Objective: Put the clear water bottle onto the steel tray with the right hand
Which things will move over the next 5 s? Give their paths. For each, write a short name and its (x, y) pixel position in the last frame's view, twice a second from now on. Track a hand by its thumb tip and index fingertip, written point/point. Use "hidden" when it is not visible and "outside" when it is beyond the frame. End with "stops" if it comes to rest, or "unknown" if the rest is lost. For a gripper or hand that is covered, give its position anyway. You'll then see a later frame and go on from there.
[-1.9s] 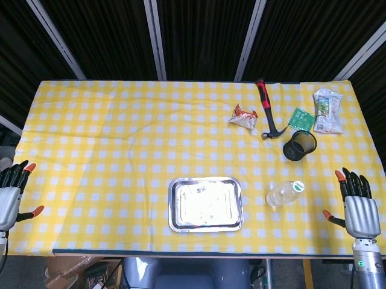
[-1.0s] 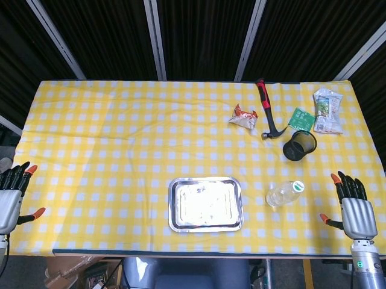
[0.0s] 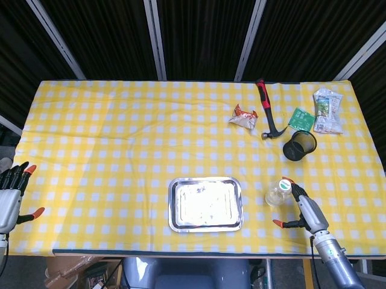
clear water bottle: (278, 193) (282, 192) (284, 193) (257, 199) (228, 204) (249, 181) (249, 182) (245, 192) (259, 181) (258, 188) (231, 201)
left hand: (44, 208)/(36, 166) (45, 208)/(37, 166) (45, 208)/(37, 166) (43, 207)/(34, 165) (40, 206)/(30, 163) (40, 207)/(30, 164) (40, 207)/(29, 164) (39, 207)/(28, 164) stops
right hand: (273, 220)/(282, 177) (271, 204)/(278, 182) (266, 195)/(272, 186) (240, 203)/(245, 191) (213, 208)/(217, 196) (229, 186)/(235, 171) (230, 190)/(236, 174) (228, 200)/(233, 185) (241, 188)/(247, 173) (241, 196)/(248, 181) (216, 210)/(222, 195)

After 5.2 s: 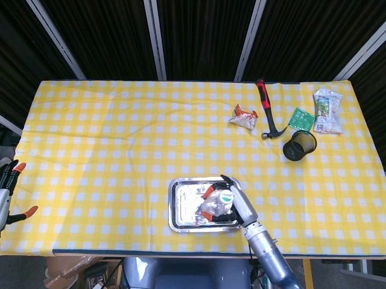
clear water bottle: (216, 204) (206, 206) (283, 192) (258, 195) (222, 200) (257, 191) (243, 198) (214, 199) (218, 198) (216, 199) (215, 201)
right hand: (201, 212)/(204, 197) (191, 215)/(194, 199) (265, 196)/(270, 185) (241, 201)/(245, 188) (207, 207)/(211, 193) (241, 198)/(246, 186) (228, 205)/(233, 192) (200, 207)/(204, 193) (204, 205)/(208, 192) (204, 205)/(207, 192) (204, 211)/(206, 188)

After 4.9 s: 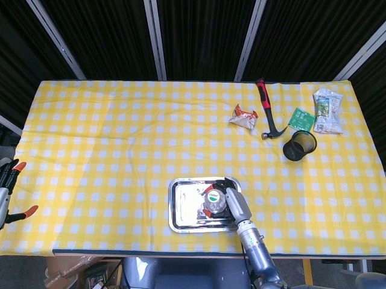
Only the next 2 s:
clear water bottle: (214, 201) (216, 202) (225, 202) stops
right hand: (203, 210)/(204, 192) (205, 214)/(210, 177) (236, 211)/(241, 173) (294, 214)/(300, 175) (327, 212)/(335, 172)

